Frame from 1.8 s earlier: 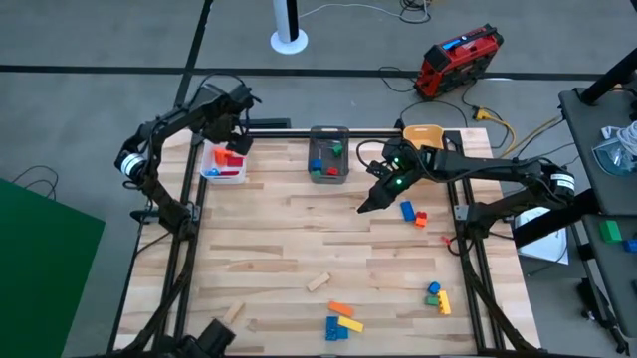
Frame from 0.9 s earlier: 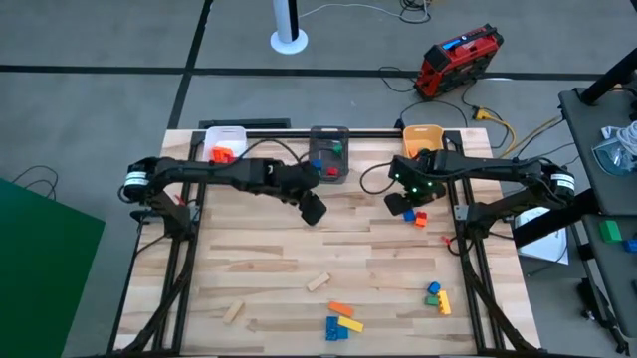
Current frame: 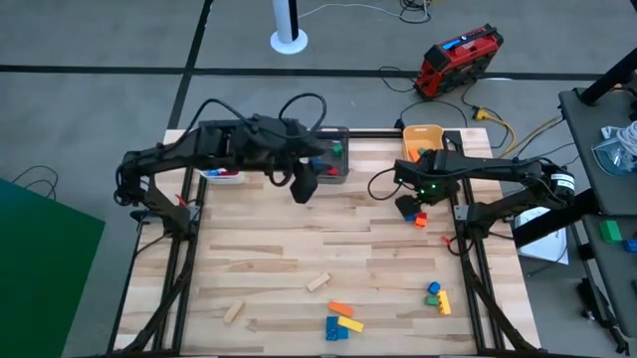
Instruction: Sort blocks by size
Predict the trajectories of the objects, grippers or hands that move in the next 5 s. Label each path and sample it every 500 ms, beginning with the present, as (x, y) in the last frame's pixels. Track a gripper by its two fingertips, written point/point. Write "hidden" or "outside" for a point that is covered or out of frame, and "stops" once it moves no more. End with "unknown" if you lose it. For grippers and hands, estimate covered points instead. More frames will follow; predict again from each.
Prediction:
small red block: (421, 216) (421, 216) (424, 215) (426, 215) hidden (376, 161) hidden (329, 164) stops
left gripper: (307, 175)/(307, 165) (306, 182)/(306, 172) (306, 183)/(306, 173) (306, 183)/(306, 173) (306, 183)/(306, 173) (306, 184)/(307, 174) (301, 194)/(302, 182) (292, 209)/(298, 196) (282, 226)/(289, 211) (292, 253)/(299, 238) (304, 278)/(311, 265)
right gripper: (412, 199)/(416, 212) (419, 204)/(421, 216) (422, 207)/(423, 217) (423, 207)/(425, 217) (412, 191)/(414, 199) (370, 156)/(372, 165) (336, 153)/(340, 161) (326, 151)/(333, 161) (342, 151)/(349, 164) (373, 186)/(380, 199) (400, 227)/(408, 240)

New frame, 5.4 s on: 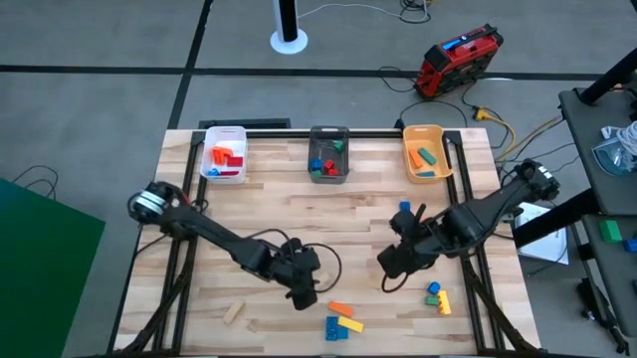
left gripper: (308, 289)/(315, 272) (310, 288)/(314, 274) (313, 287)/(313, 276) (314, 276)/(313, 267) (314, 250)/(315, 242) (324, 230)/(323, 220) (327, 224)/(324, 210) (325, 226)/(320, 208) (323, 228)/(315, 207) (318, 228)/(308, 206) (317, 227)/(307, 206)
right gripper: (401, 253)/(412, 265) (401, 253)/(412, 265) (401, 253)/(412, 265) (388, 248)/(398, 259) (355, 238)/(363, 246) (345, 217)/(342, 234) (341, 207)/(336, 224) (343, 203)/(339, 217) (345, 199)/(343, 210) (368, 168)/(369, 176) (405, 134)/(410, 140)

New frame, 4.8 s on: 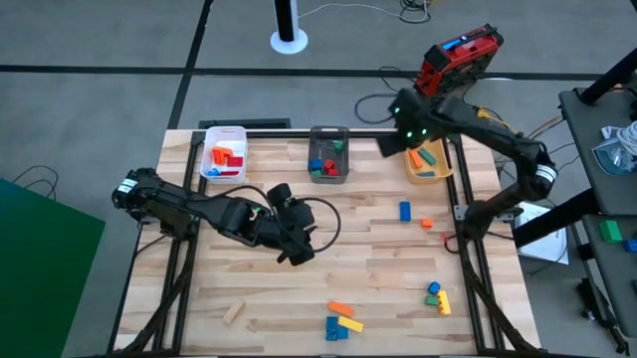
large blue toy brick: (405, 211) (405, 211) (405, 211) (405, 211) (405, 211) (405, 211) (405, 211) (407, 211) (407, 210) hidden (363, 238)
left gripper: (317, 227)/(307, 206) (317, 227)/(307, 206) (316, 226)/(306, 206) (311, 225)/(301, 206) (305, 226)/(297, 208) (301, 227)/(294, 209) (298, 229)/(292, 211) (298, 229)/(292, 211) (301, 228)/(294, 210) (317, 234)/(309, 209) (339, 247)/(340, 225)
right gripper: (395, 137)/(398, 145) (419, 129)/(428, 133) (414, 132)/(434, 136) (401, 134)/(416, 148) (388, 185)/(403, 198) (392, 197)/(410, 205) (396, 209)/(417, 212) (400, 211)/(415, 212) (401, 212)/(414, 210) (387, 211)/(398, 214) (362, 234)/(370, 243)

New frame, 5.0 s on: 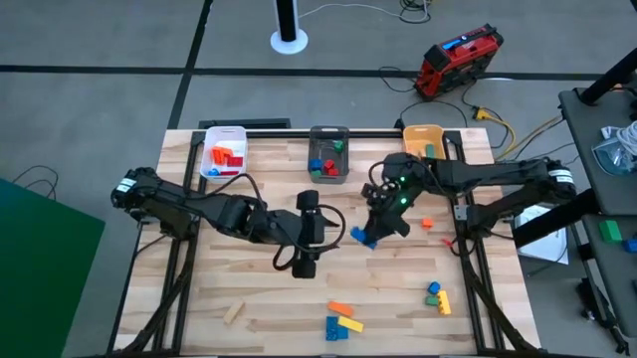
large blue toy brick: (363, 238) (354, 260) (352, 262) (350, 261) (347, 256) (347, 257) (339, 236) hidden hidden hidden (216, 166)
left gripper: (339, 247)/(340, 225) (342, 259)/(343, 237) (340, 263)/(343, 242) (338, 262)/(340, 241) (339, 266)/(342, 244) (336, 259)/(340, 246) (336, 241)/(338, 229) (312, 215)/(310, 206) (272, 185)/(265, 178) (233, 154)/(219, 150) (257, 162)/(247, 147)
right gripper: (362, 234)/(370, 243) (356, 254)/(359, 266) (354, 256)/(357, 268) (352, 255)/(354, 267) (349, 250)/(351, 263) (349, 251)/(351, 264) (342, 227)/(345, 245) (338, 212)/(342, 229) (338, 202)/(341, 214) (337, 193)/(339, 200) (347, 204)/(349, 218)

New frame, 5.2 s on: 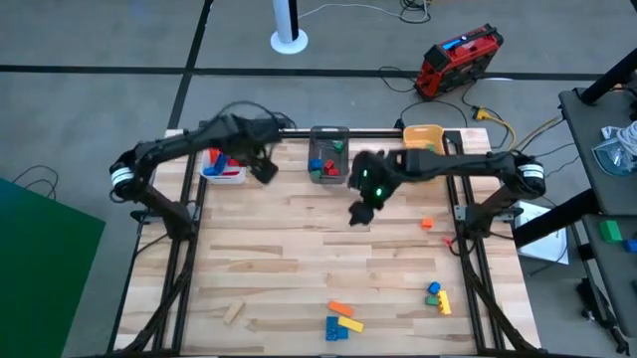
left gripper: (267, 165)/(259, 146) (287, 216)/(287, 198) (291, 232)/(290, 217) (290, 227)/(287, 211) (290, 227)/(287, 211) (290, 226)/(287, 210) (290, 226)/(287, 210) (290, 226)/(287, 210) (292, 227)/(289, 212) (299, 230)/(296, 215) (302, 224)/(299, 208)
right gripper: (350, 209)/(352, 225) (356, 255)/(364, 267) (351, 285)/(358, 298) (339, 302)/(342, 317) (337, 303)/(339, 317) (337, 299)/(339, 314) (337, 295)/(338, 310) (341, 299)/(340, 315) (343, 303)/(340, 313) (345, 303)/(342, 313) (343, 273)/(341, 283)

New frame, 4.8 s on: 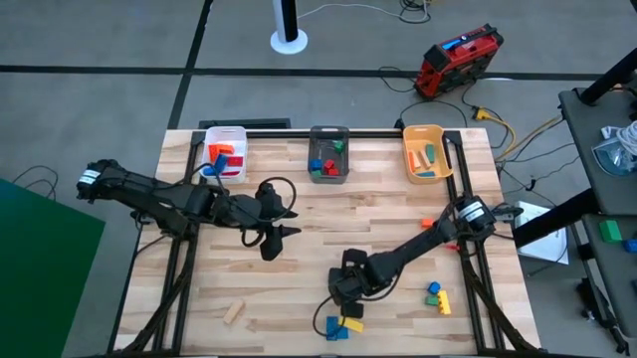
orange plank: hidden (338, 219) hidden hidden (421, 162) stops
left gripper: (302, 231)/(299, 215) (302, 215)/(299, 198) (298, 194)/(292, 177) (296, 186)/(289, 171) (295, 180)/(286, 166) (283, 194)/(274, 182) (278, 199)/(269, 186) (273, 203)/(265, 190) stops
right gripper: (345, 302)/(342, 312) (340, 229)/(339, 239) (382, 159)/(385, 167) (414, 142)/(423, 145) (413, 156)/(432, 156) (400, 154)/(416, 164) (408, 197)/(422, 206) (415, 239)/(428, 248) (422, 270)/(435, 278) (426, 280)/(439, 286) (427, 281)/(440, 286)

